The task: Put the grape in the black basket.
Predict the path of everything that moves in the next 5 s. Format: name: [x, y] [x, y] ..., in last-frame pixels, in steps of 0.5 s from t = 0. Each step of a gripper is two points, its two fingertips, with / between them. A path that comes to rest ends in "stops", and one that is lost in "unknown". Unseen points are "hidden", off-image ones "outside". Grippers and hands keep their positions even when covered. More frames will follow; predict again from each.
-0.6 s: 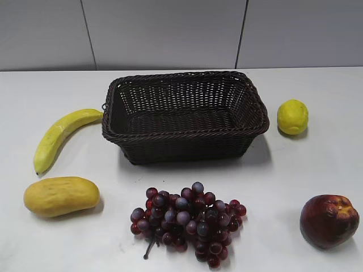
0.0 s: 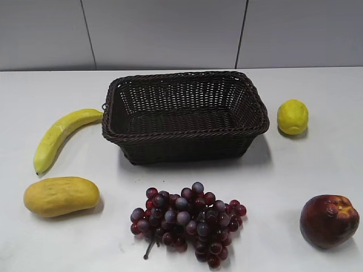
bunch of purple grapes: [189, 221] [189, 221] [189, 221] [188, 221] [188, 222] [186, 220] [184, 217] [183, 160] [184, 72] [203, 52] [186, 96]
robot's right gripper: outside outside [357, 160]/outside [243, 171]/[273, 157] [192, 225]/[221, 206] [189, 236]/[216, 219] [199, 231]/[209, 224] [197, 167]/[207, 161] [197, 30]/[207, 24] [213, 23]/[219, 15] [191, 74]/[193, 67]

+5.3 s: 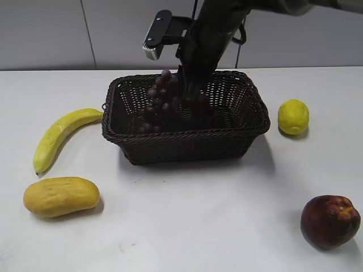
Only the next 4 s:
robot's right gripper: [181, 95]/[184, 88] [179, 106]/[183, 95] [180, 97]/[192, 74] [249, 79]/[277, 67] [324, 39]/[360, 37] outside outside outside outside

